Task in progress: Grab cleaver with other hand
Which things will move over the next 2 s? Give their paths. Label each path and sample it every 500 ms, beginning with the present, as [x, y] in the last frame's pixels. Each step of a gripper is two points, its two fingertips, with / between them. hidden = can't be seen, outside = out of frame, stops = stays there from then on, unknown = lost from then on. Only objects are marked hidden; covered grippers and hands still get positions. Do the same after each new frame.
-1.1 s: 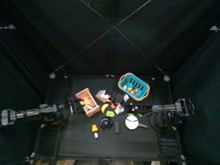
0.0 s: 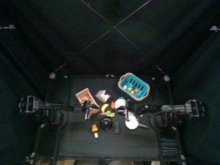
robot's left gripper: [101, 109]/[100, 117] [104, 113]/[103, 115] stops
robot's right gripper: [116, 113]/[116, 110] [116, 113]/[116, 109] [118, 114]/[118, 111] [119, 115]/[119, 112] [119, 112]/[120, 111]

